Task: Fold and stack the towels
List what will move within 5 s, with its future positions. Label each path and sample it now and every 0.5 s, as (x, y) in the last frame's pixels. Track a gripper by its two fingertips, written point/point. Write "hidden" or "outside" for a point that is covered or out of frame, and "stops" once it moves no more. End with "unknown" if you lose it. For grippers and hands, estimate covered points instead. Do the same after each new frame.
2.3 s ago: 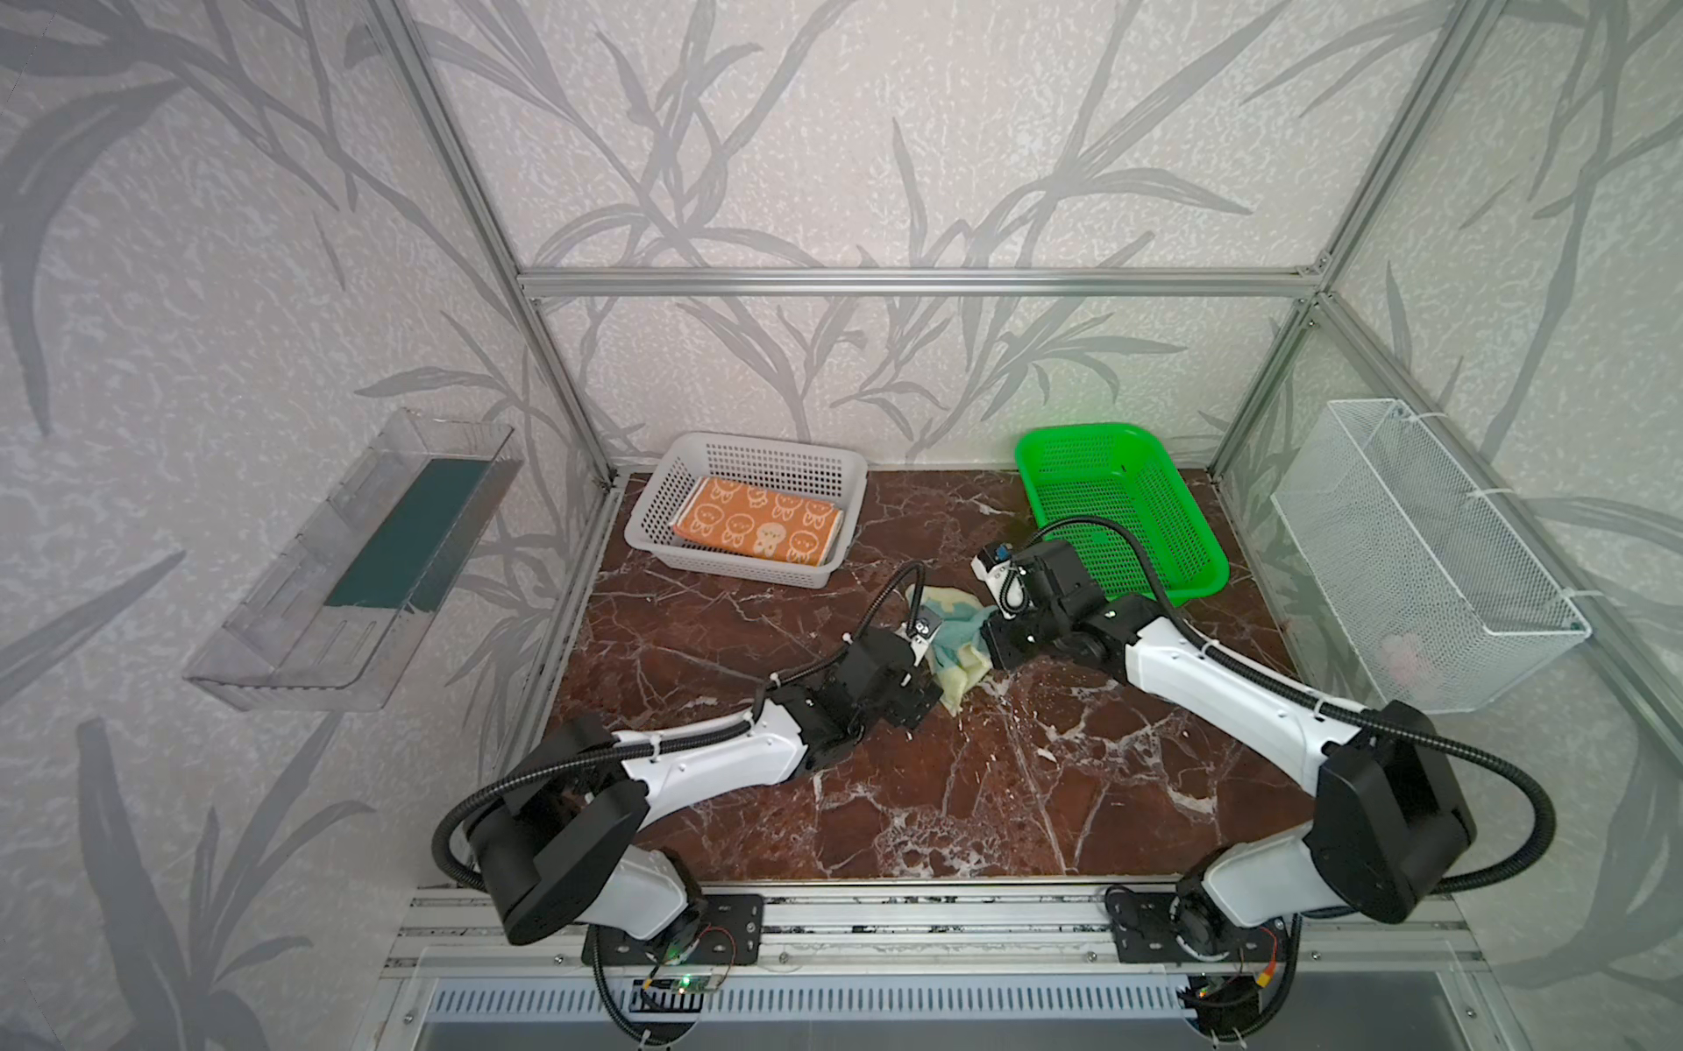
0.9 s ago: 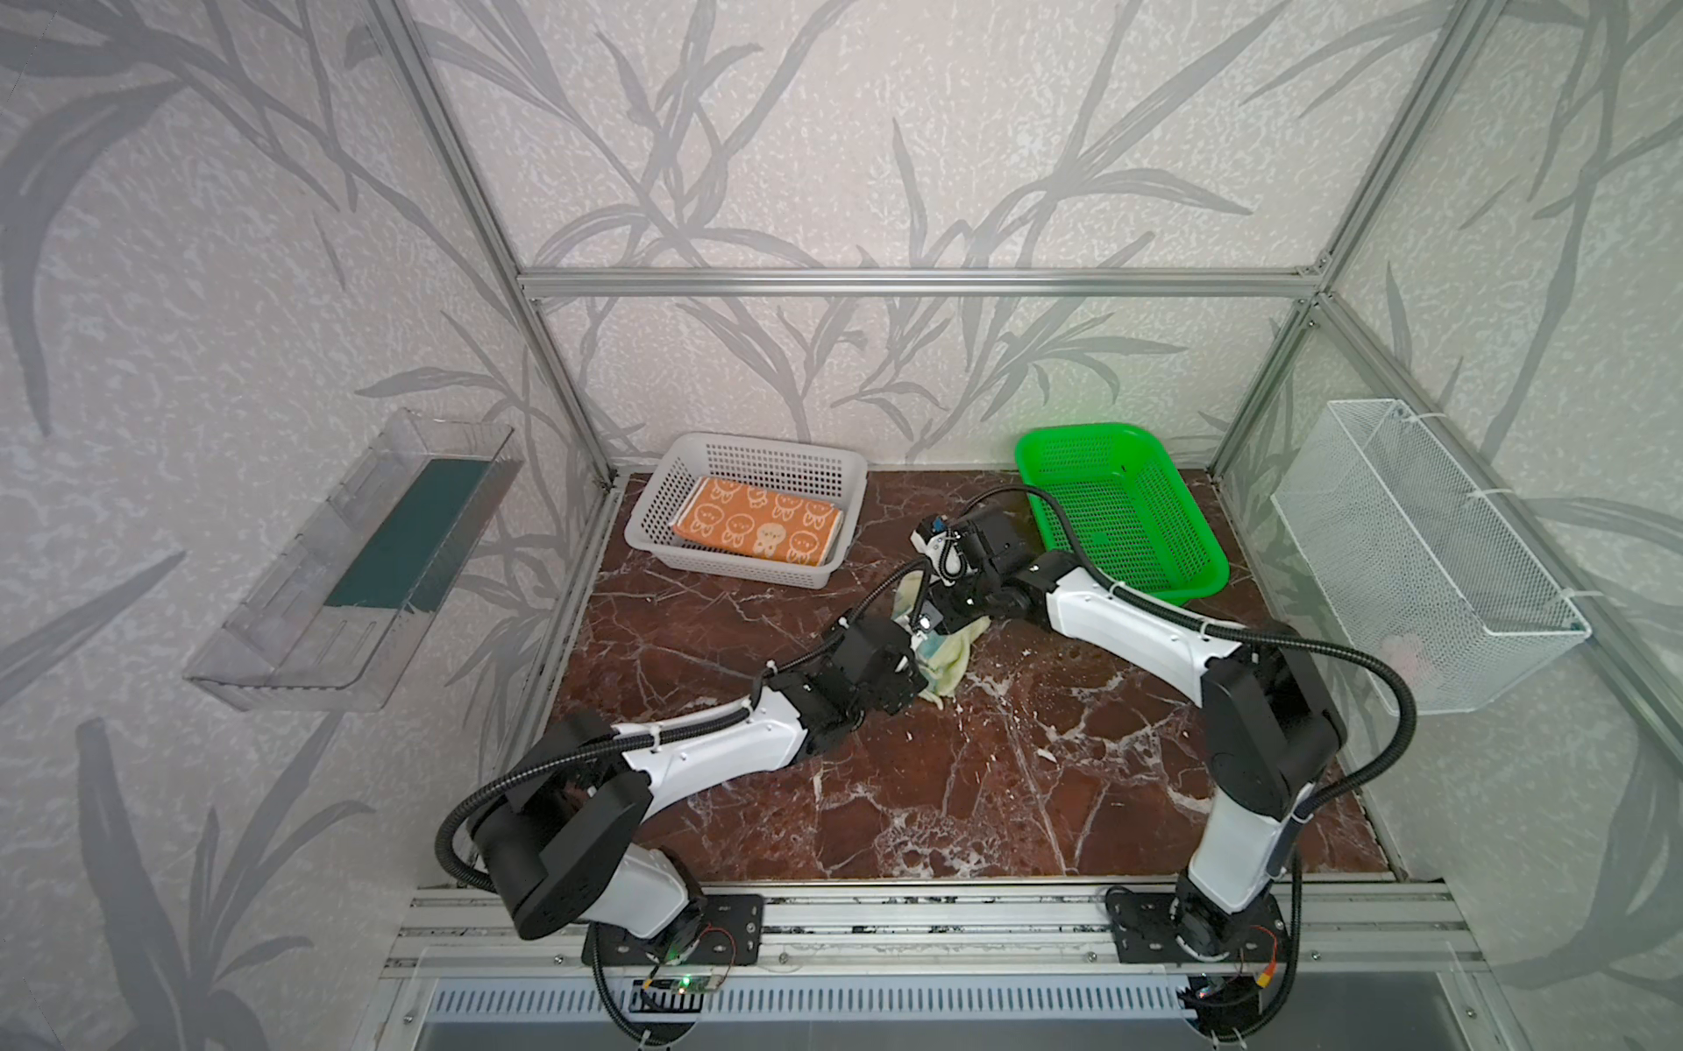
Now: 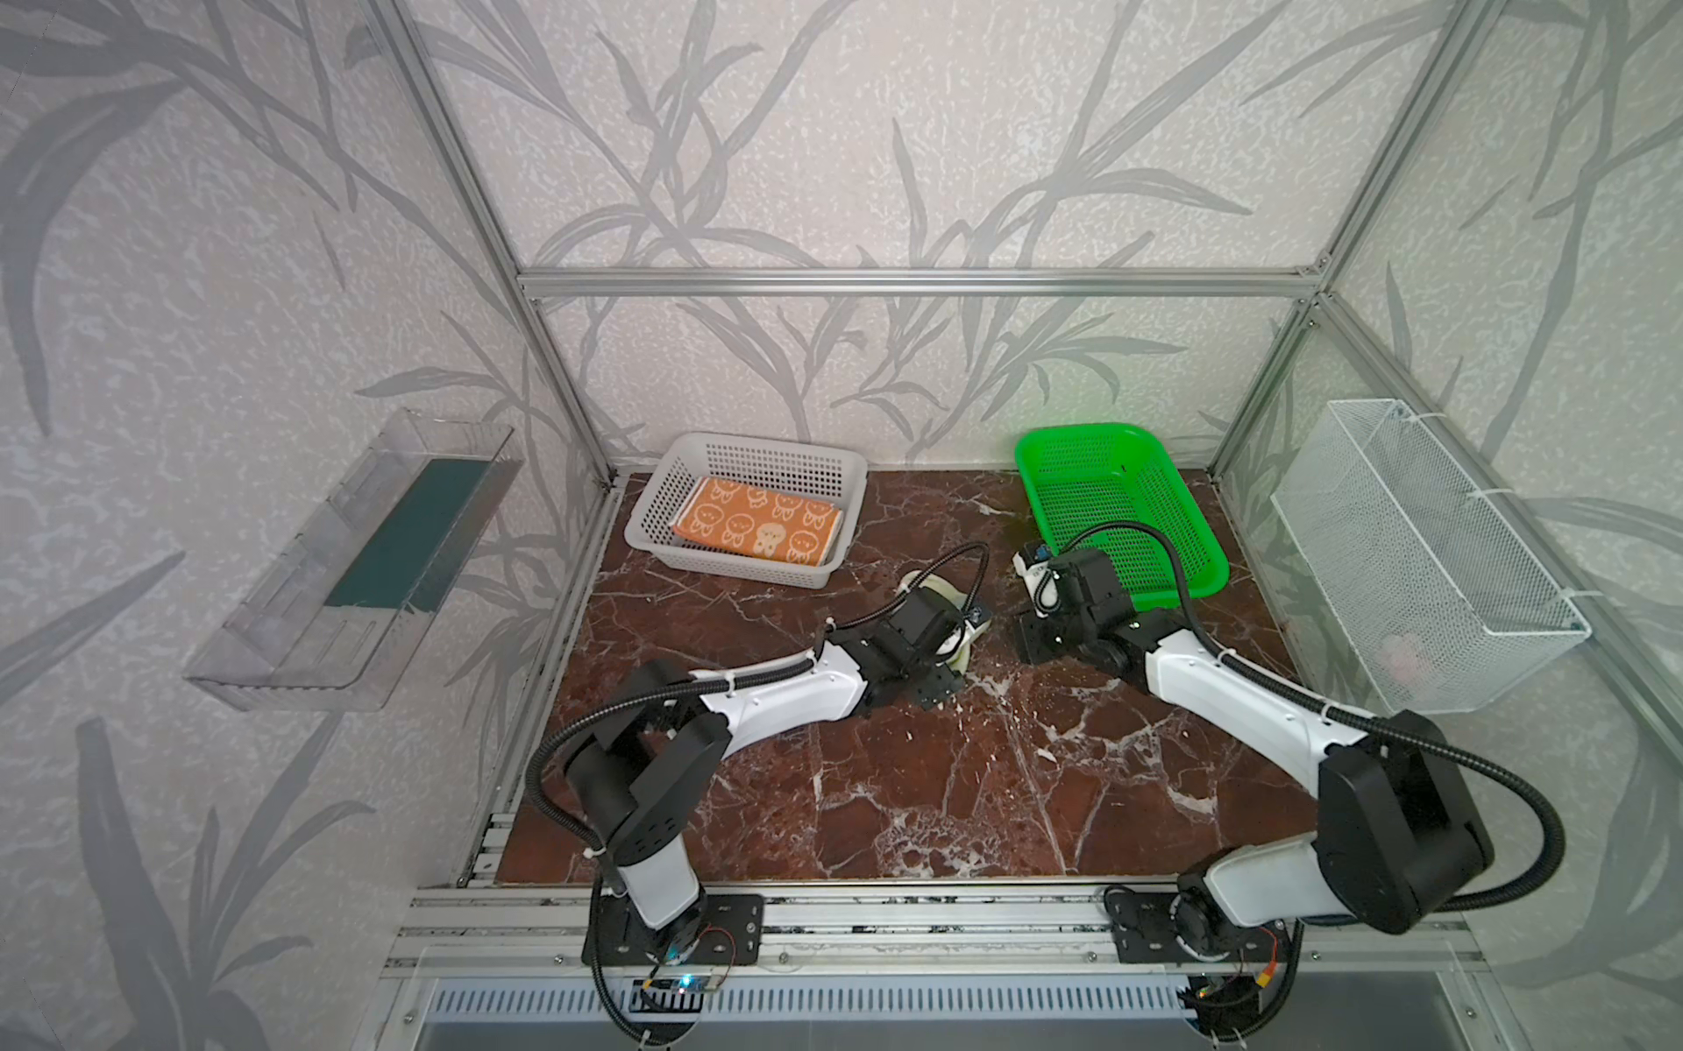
yellow and teal towel: (939, 638) (939, 638) (939, 638) (938, 639) (937, 641) (923, 644) (917, 646) (913, 646) (909, 647) (903, 651) (896, 652)
robot's left gripper: (916, 627)/(948, 673) (919, 616)/(950, 658) (917, 627)/(942, 661) (921, 632)/(937, 653) (929, 629)/(930, 630) (907, 614)/(907, 615) (899, 612)/(899, 613) (888, 610)/(888, 611) (879, 616)/(880, 617) (860, 621)/(860, 622) (842, 621)/(843, 622)
robot's right gripper: (1005, 629)/(1036, 619) (1010, 630)/(1041, 621) (1011, 634)/(1043, 625) (1009, 633)/(1040, 624) (1004, 638)/(1035, 628) (986, 626)/(1016, 609) (964, 620)/(985, 595) (974, 640)/(982, 619) (959, 642)/(963, 621) (950, 656)/(950, 636) (940, 656)/(940, 639)

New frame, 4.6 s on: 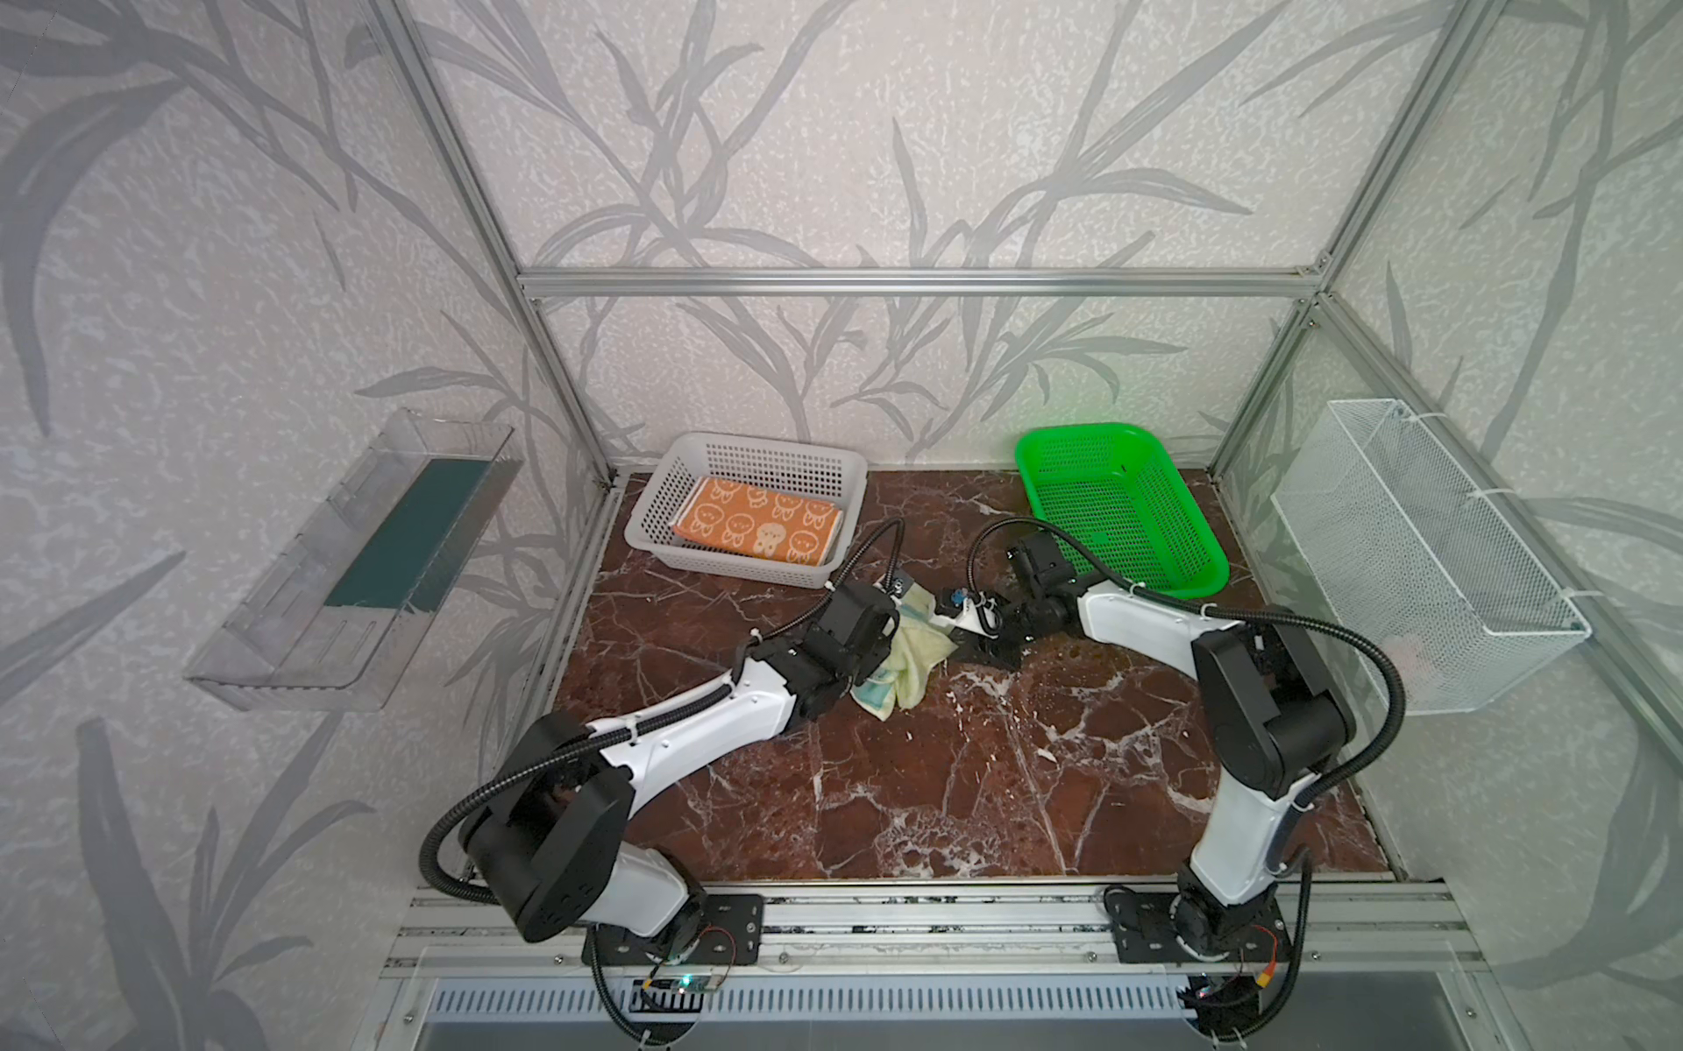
yellow and teal towel: (902, 652) (894, 652) (892, 650) (891, 649) (891, 649) (891, 649) (891, 649) (890, 649) (893, 649) (917, 649) (934, 626)
robot's left gripper: (856, 619)/(856, 620) (841, 624)/(841, 624) (838, 635)/(838, 635) (836, 634)/(836, 635) (836, 635)/(836, 635) (839, 649)/(840, 649) (836, 651)/(837, 651) (835, 651)/(836, 652) (841, 640)/(844, 642) (865, 653)/(871, 657) (879, 624)/(880, 624)
robot's right gripper: (950, 659)/(950, 640) (937, 656)/(937, 640) (921, 649)/(926, 636) (926, 663)/(936, 655) (922, 651)/(934, 644) (924, 645)/(941, 634) (922, 640)/(938, 633) (924, 639)/(925, 638) (940, 635)/(942, 634) (980, 616)/(981, 615) (1003, 596)/(1005, 595)

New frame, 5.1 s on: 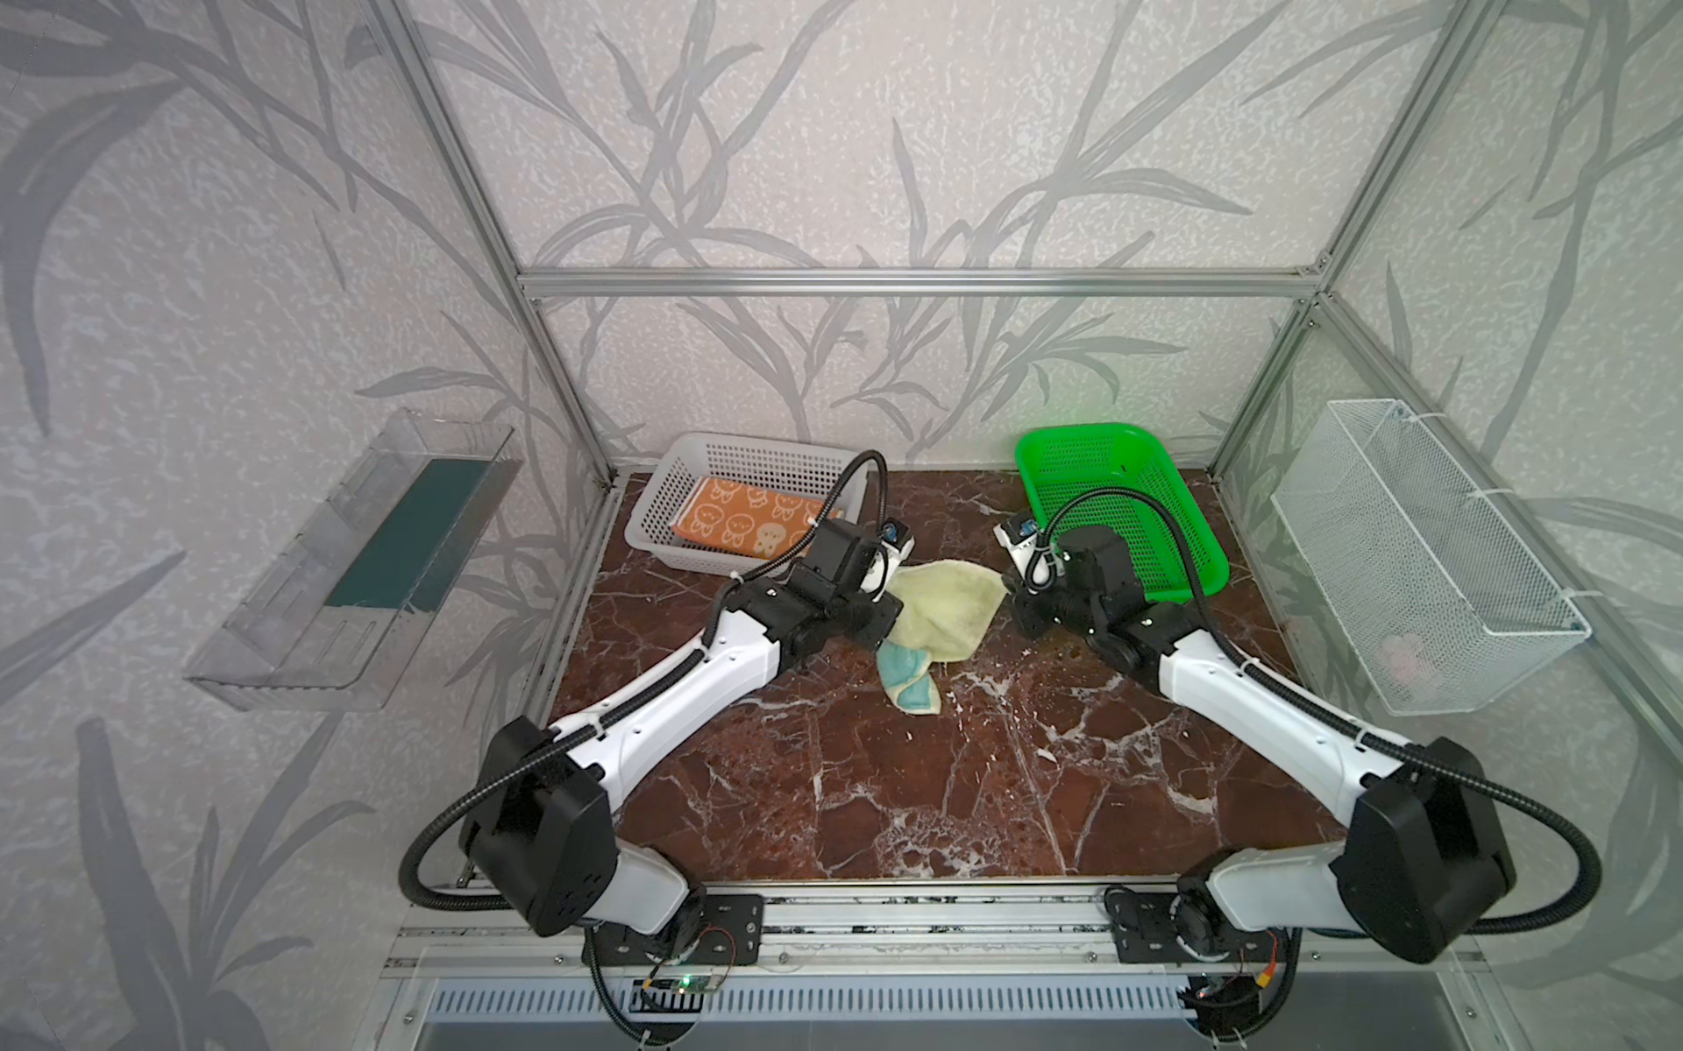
yellow and teal towel: (936, 620) (941, 596) (941, 649) (940, 649) (938, 649) (937, 649) (936, 649) (936, 647) (934, 629) (938, 576) (949, 552)
robot's left gripper: (882, 602)/(883, 602) (884, 569)/(884, 570) (879, 671)/(886, 677) (876, 667)/(893, 679) (869, 644)/(897, 648) (883, 652)/(907, 653) (882, 663)/(900, 663) (891, 660)/(892, 660) (881, 600)/(881, 600) (872, 499)/(873, 499) (847, 473)/(848, 473)
robot's right gripper: (1006, 579)/(1007, 578) (1036, 521)/(1038, 520) (1014, 611)/(1016, 610) (1010, 611)/(1011, 609) (1011, 609)/(1013, 608) (1011, 610)/(1013, 608) (1011, 609)/(1013, 608) (1013, 606)/(1014, 605) (1018, 599)/(1019, 598) (1048, 493)/(1050, 492) (1088, 472)/(1090, 470)

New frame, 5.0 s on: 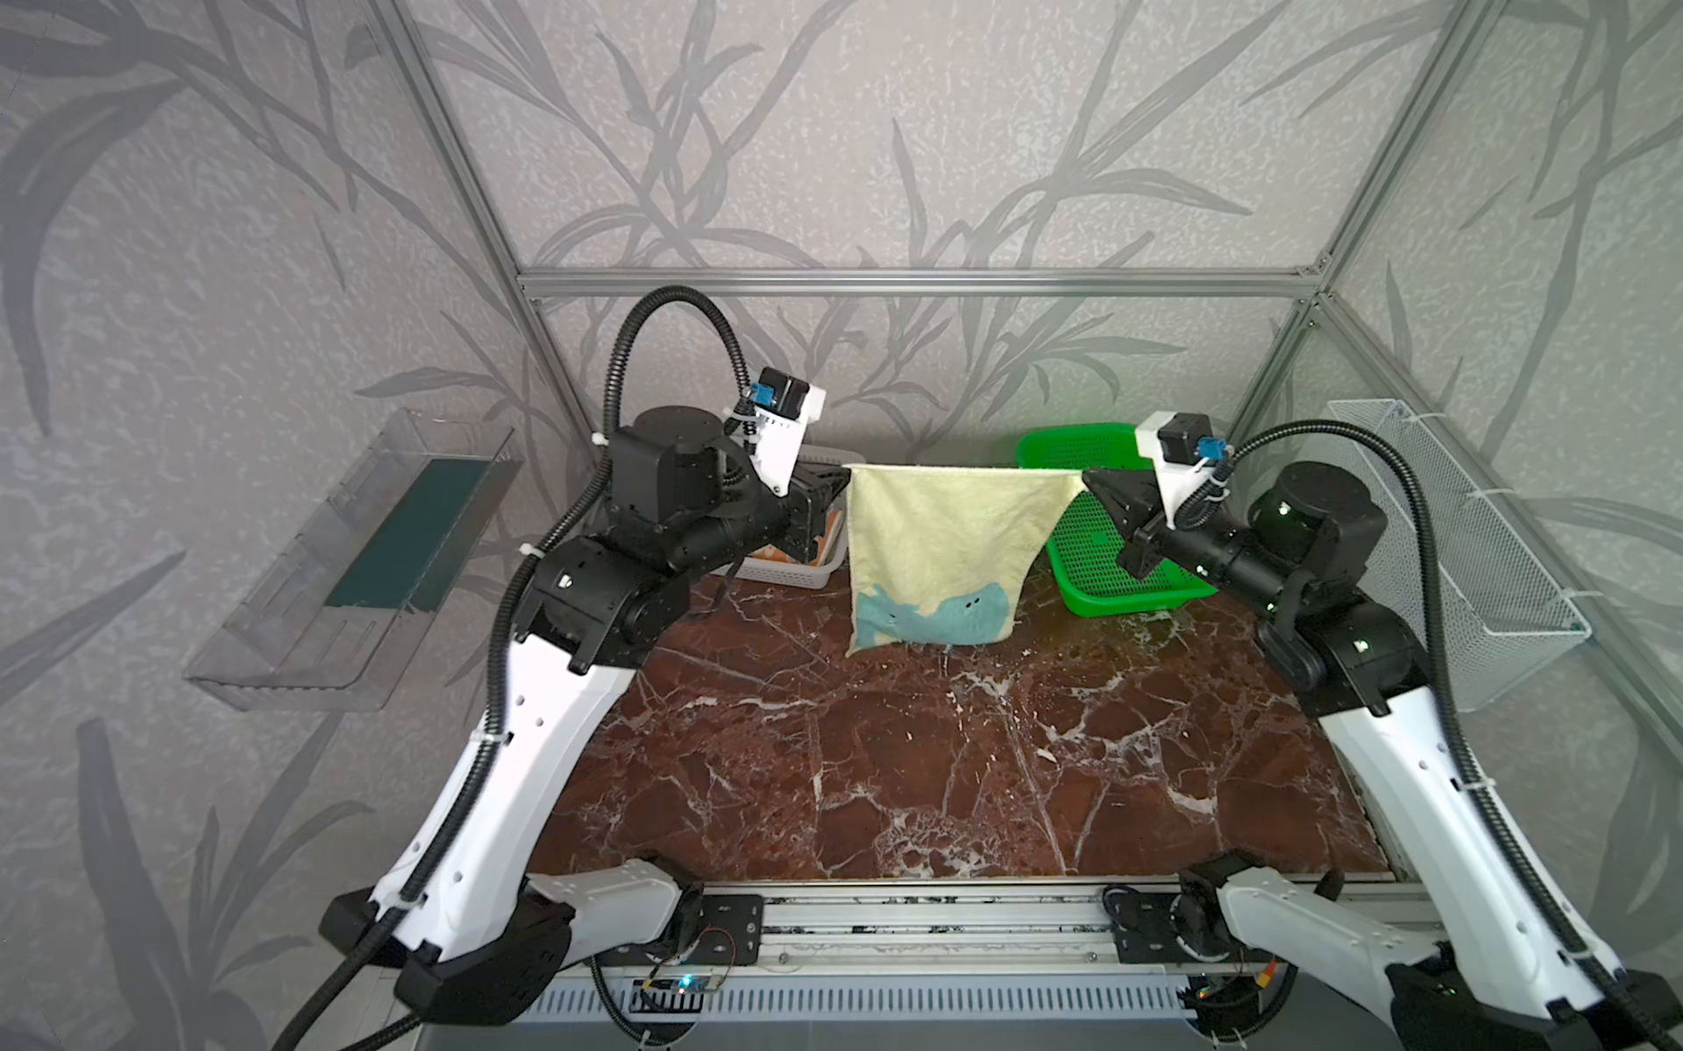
yellow and teal towel: (949, 552) (951, 604) (948, 630) (941, 617) (939, 628) (939, 648) (939, 664) stops
robot's left gripper: (847, 473)/(848, 473) (830, 501)/(831, 501) (851, 485)/(852, 486) (863, 490)/(864, 490) (863, 514)/(864, 514) (861, 552)/(861, 552) (859, 590)/(860, 590) (855, 621)/(855, 621) (860, 649)/(860, 649) (858, 663)/(858, 664) (862, 687)/(863, 688)
robot's right gripper: (1088, 472)/(1090, 470) (1121, 498)/(1123, 496) (1071, 481)/(1073, 479) (1031, 493)/(1033, 492) (1026, 515)/(1027, 514) (1033, 559)/(1035, 557) (1036, 610)/(1038, 609) (1035, 654)/(1036, 653) (1028, 680)/(1029, 679) (1020, 693)/(1022, 693) (1020, 719)/(1022, 718)

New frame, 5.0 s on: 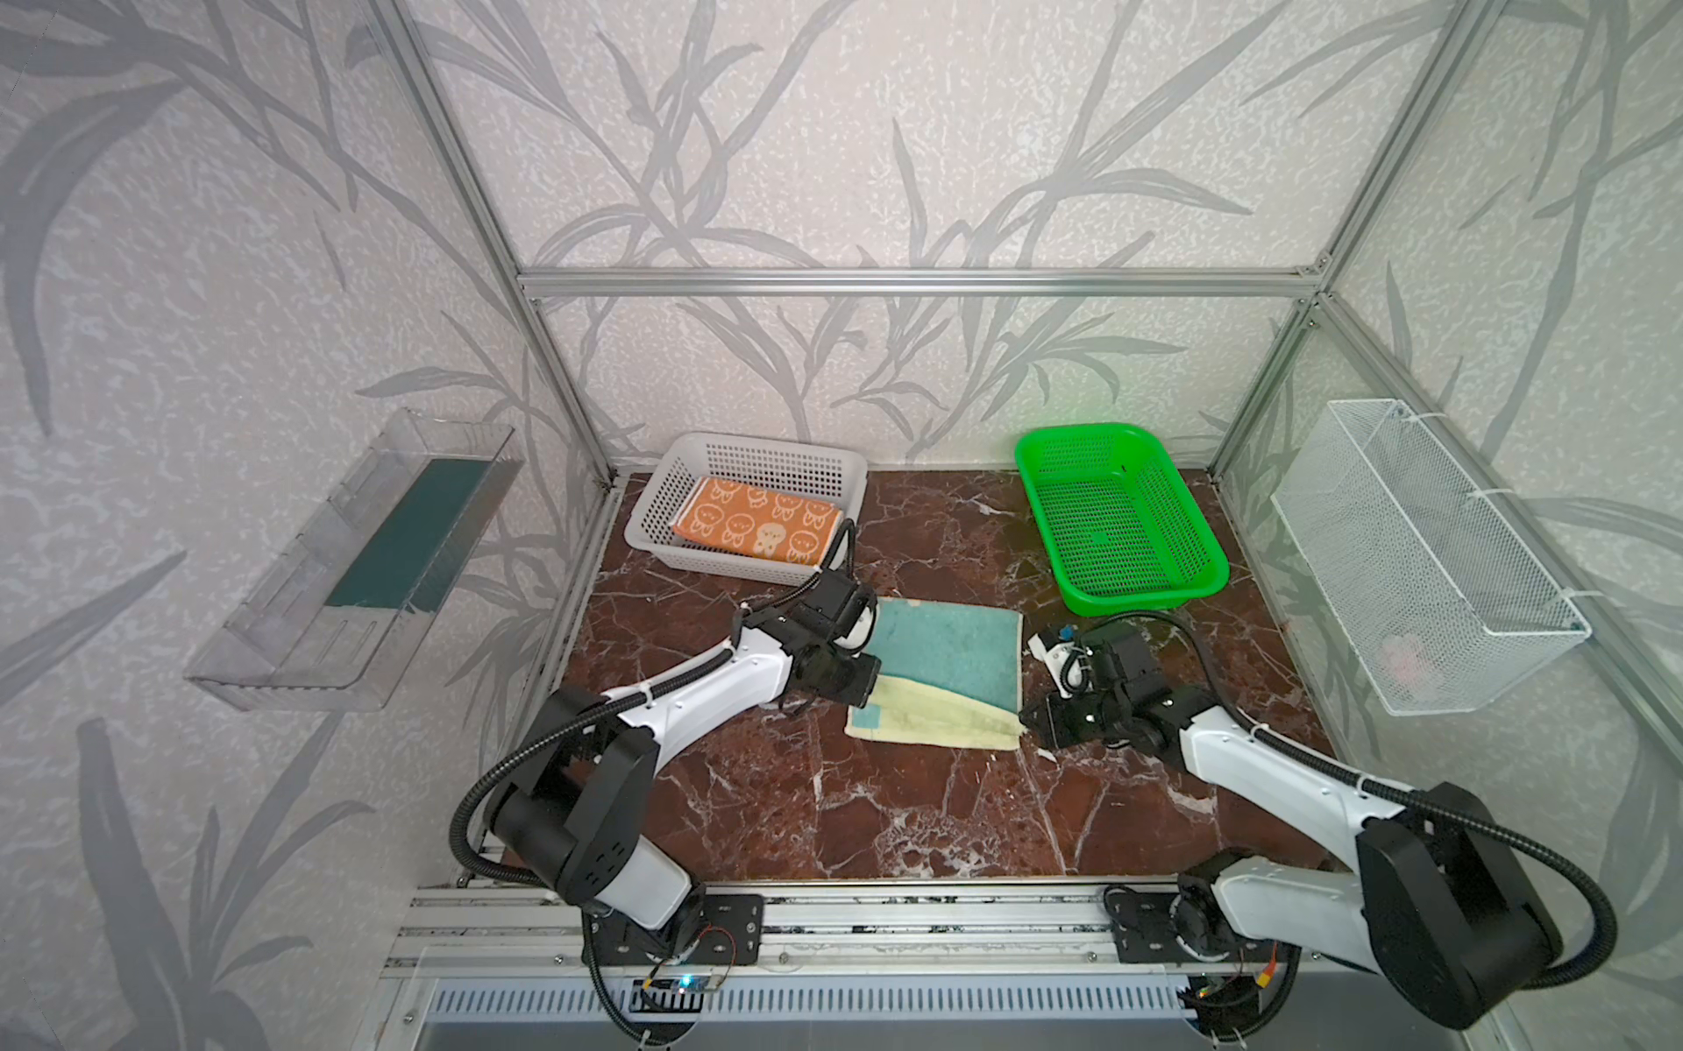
robot's left gripper: (862, 687)/(863, 688) (849, 703)/(868, 709) (830, 685)/(876, 695) (837, 617)/(892, 635) (852, 581)/(890, 604) (850, 583)/(881, 607) (854, 585)/(879, 606) (857, 594)/(876, 609) (872, 606)/(873, 606) (868, 614)/(868, 614) (852, 610)/(852, 610)
robot's right gripper: (1020, 719)/(1022, 718) (1014, 735)/(1025, 733) (1015, 722)/(1038, 716) (1009, 659)/(1034, 649) (995, 626)/(1017, 609) (1005, 621)/(1024, 606) (1011, 618)/(1027, 605) (1011, 621)/(1023, 611) (1012, 616)/(1014, 615) (1016, 617)/(1017, 616) (1011, 600)/(1011, 599)

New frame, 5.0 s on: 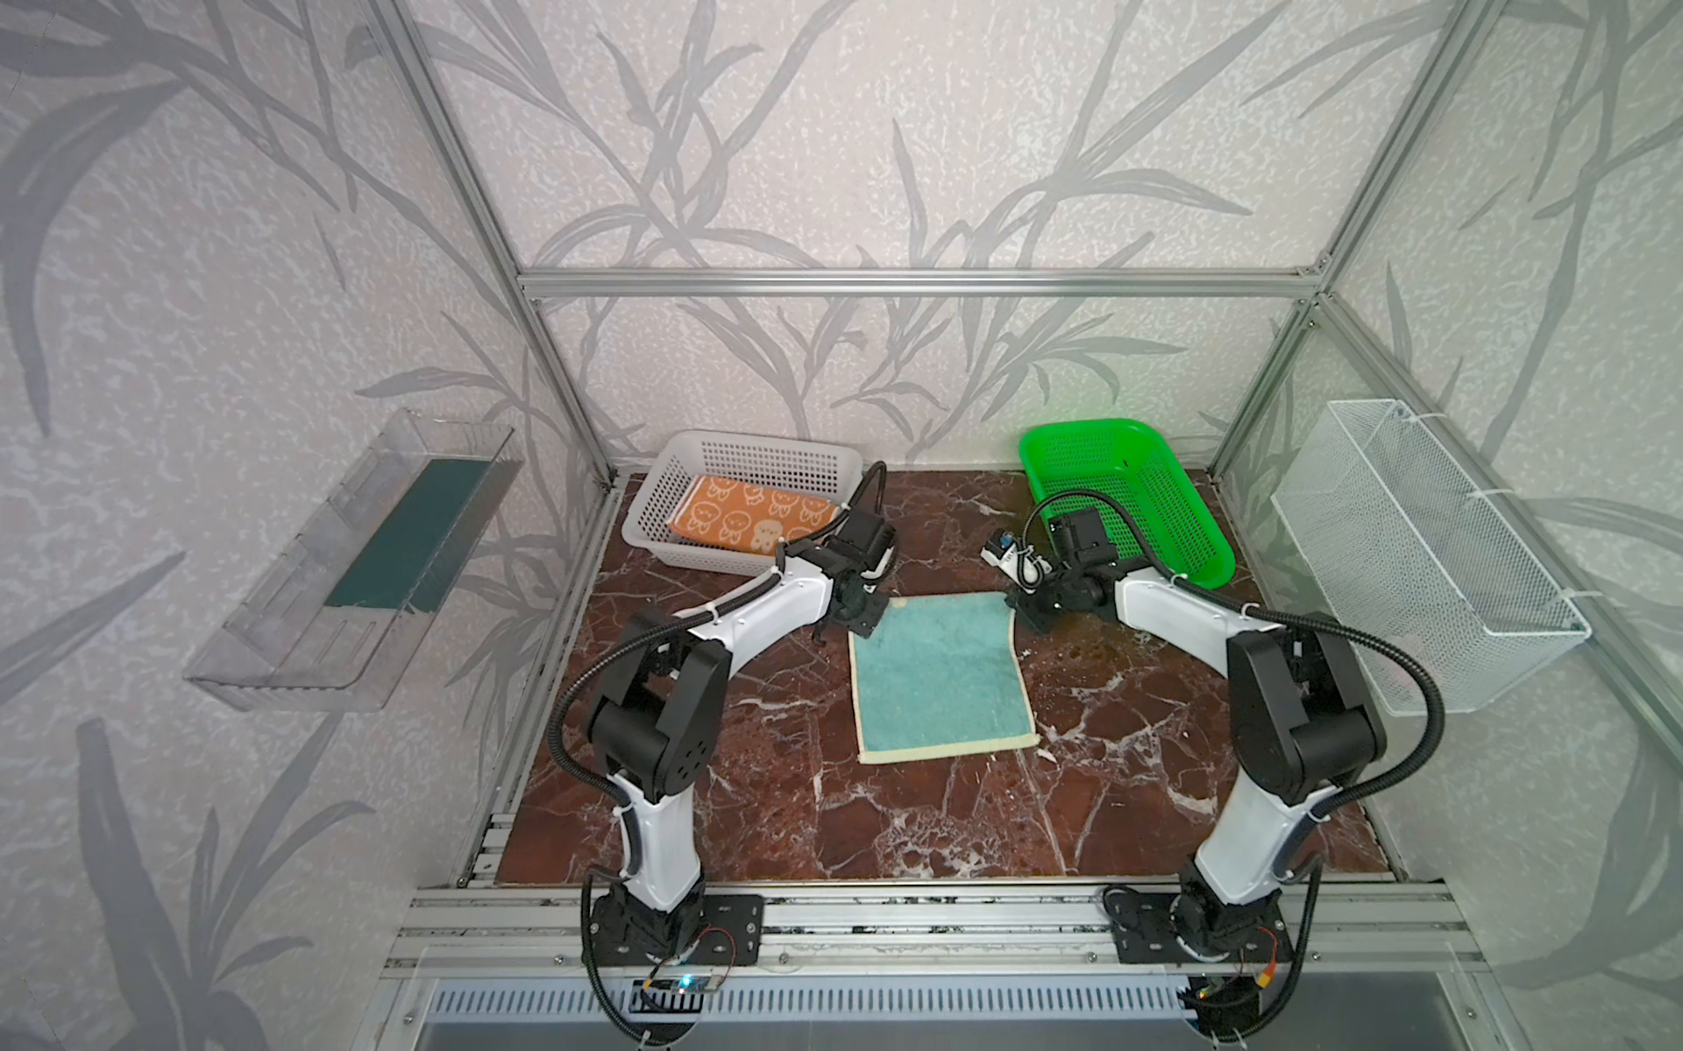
yellow and teal towel: (941, 678) (923, 652) (915, 646) (918, 658) (920, 671) (922, 681) (926, 691) stops
robot's left gripper: (851, 610)/(852, 610) (836, 588)/(836, 589) (829, 592)/(830, 592) (836, 608)/(836, 609) (837, 632)/(837, 632) (842, 659)/(842, 659) (848, 674)/(849, 675) (843, 691)/(844, 691) (825, 697)/(849, 709) (786, 683)/(850, 698) (794, 700)/(855, 703)
robot's right gripper: (1010, 600)/(1011, 599) (991, 578)/(992, 576) (988, 581)/(988, 579) (993, 594)/(995, 592) (1002, 619)/(1003, 618) (1006, 659)/(1007, 657) (1010, 677)/(1011, 675) (1006, 714)/(1009, 709) (1006, 729)/(1018, 705) (989, 683)/(1006, 663) (959, 707)/(979, 696)

